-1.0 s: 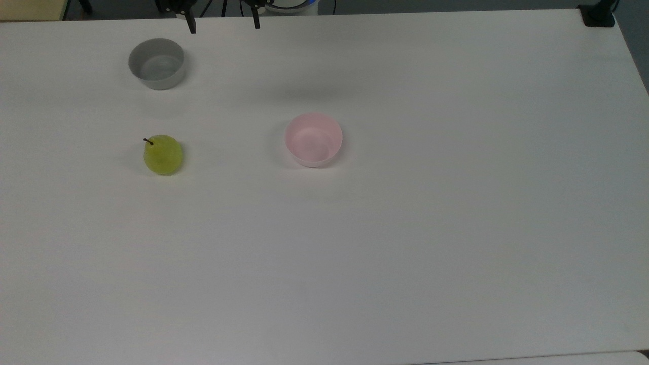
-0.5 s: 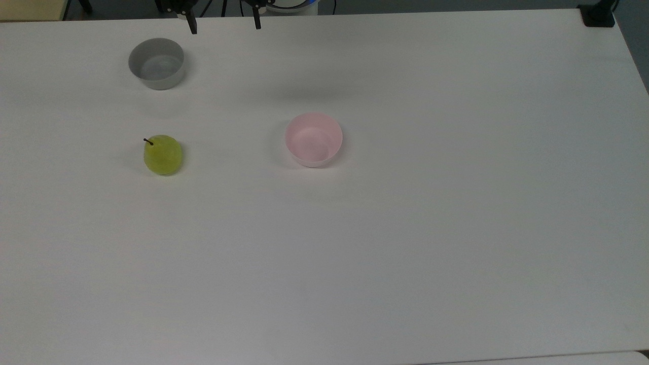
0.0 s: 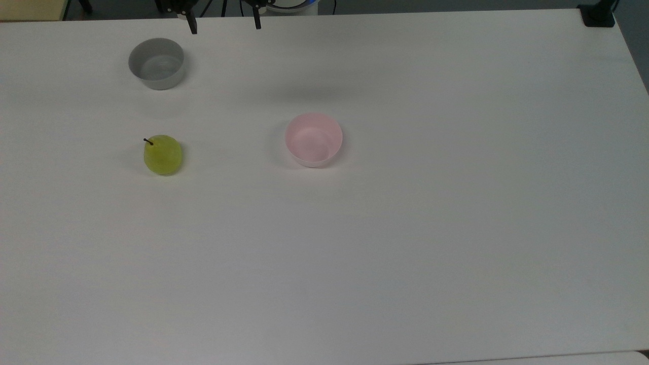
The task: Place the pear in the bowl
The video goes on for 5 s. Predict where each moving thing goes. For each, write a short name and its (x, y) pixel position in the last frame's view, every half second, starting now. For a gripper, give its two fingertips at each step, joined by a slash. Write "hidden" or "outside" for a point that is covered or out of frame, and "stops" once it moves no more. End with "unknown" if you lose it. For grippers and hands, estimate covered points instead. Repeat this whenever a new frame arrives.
green pear: (163, 155) (163, 155) (163, 155) (163, 155) (163, 155) (163, 155) (163, 155) (160, 155) (163, 109) (207, 43) (275, 58)
black robot gripper: (194, 33)/(259, 28) (193, 33)/(258, 28) (185, 34)/(249, 28) (136, 42)/(198, 29) (107, 87)/(165, 79) (109, 131)/(162, 127) (127, 150)/(174, 146) (140, 152)/(174, 150) (140, 106)/(179, 104) (184, 42)/(225, 37) (254, 60)/(293, 51)

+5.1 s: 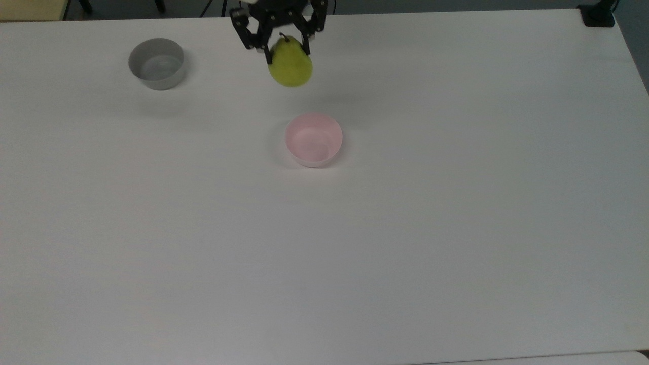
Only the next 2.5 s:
green pear: (290, 62) (321, 116) (320, 135) stops
black robot gripper: (270, 64)/(308, 55) (304, 117)/(338, 109) (302, 135)/(335, 128) (293, 136)/(334, 130) (270, 100)/(323, 96) outside

